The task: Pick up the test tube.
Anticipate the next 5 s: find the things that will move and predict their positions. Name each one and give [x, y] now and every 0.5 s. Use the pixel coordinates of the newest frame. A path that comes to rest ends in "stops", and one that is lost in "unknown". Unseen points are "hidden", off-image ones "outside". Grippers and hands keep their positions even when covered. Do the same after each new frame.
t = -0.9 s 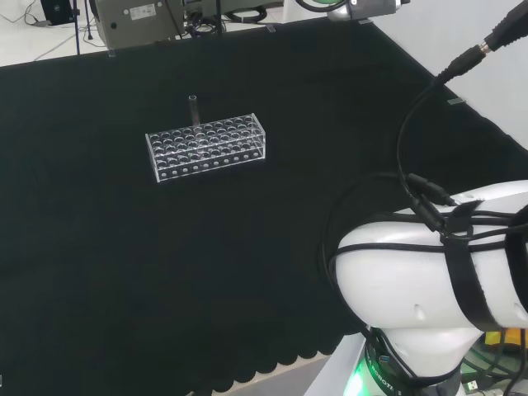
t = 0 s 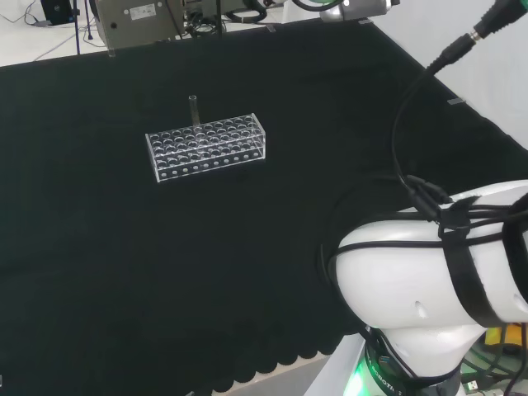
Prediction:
robot's hand: outside outside outside [205, 17] [195, 46] [191, 71] [189, 86] [191, 97] [189, 103] [183, 107] [185, 108]

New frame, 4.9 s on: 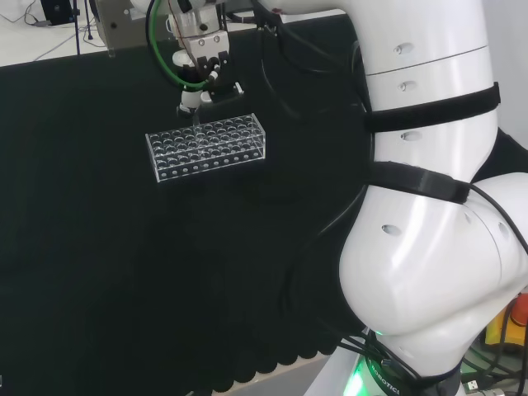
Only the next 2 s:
clear glass test tube: [196, 121] [192, 119] [191, 117] [193, 104] [196, 90]
robot's hand: [185, 108] [180, 102] [179, 100] [182, 91] [183, 73]

